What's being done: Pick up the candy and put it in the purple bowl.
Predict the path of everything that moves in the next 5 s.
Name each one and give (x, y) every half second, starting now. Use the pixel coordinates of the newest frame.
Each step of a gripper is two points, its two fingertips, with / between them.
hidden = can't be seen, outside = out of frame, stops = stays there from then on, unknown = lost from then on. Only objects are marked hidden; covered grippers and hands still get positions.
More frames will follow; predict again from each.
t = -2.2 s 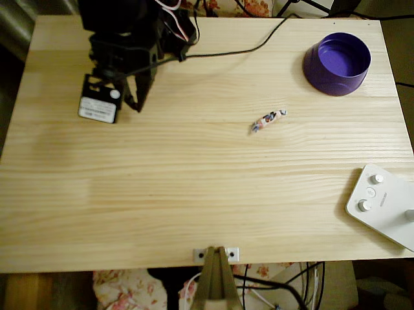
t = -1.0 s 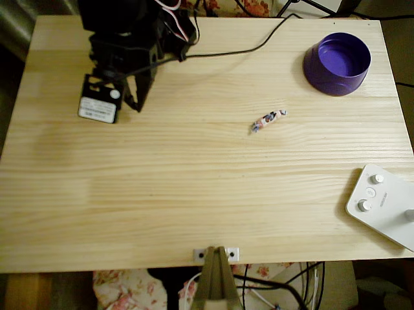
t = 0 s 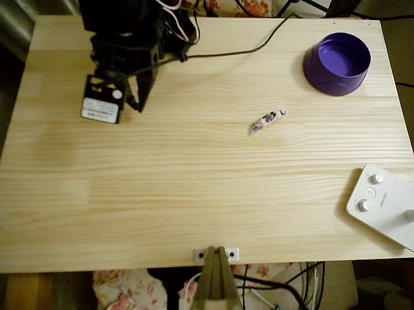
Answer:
gripper: (139, 111)/(139, 111) (139, 112)/(139, 112) (136, 110)/(136, 110) (168, 87)/(168, 87) (239, 68)/(239, 69) (266, 87)/(267, 98) (265, 107)/(264, 128) (280, 100)/(281, 120) (265, 108)/(264, 129) (263, 114)/(262, 134) (263, 115)/(262, 131)

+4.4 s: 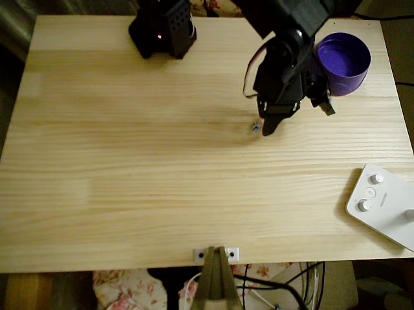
wrapped candy: (269, 121) (268, 116) (267, 112) (271, 98) (285, 69) hidden (359, 20) (357, 37) (345, 58) (341, 68) (342, 70)
gripper: (264, 113)/(263, 134) (262, 115)/(260, 132) (261, 112)/(261, 120) (262, 99)/(260, 106) (310, 22)/(310, 31) outside (352, 27)/(354, 35) (357, 37)/(359, 45) (353, 41)/(355, 50) (343, 43)/(346, 56) (326, 62)/(326, 62)

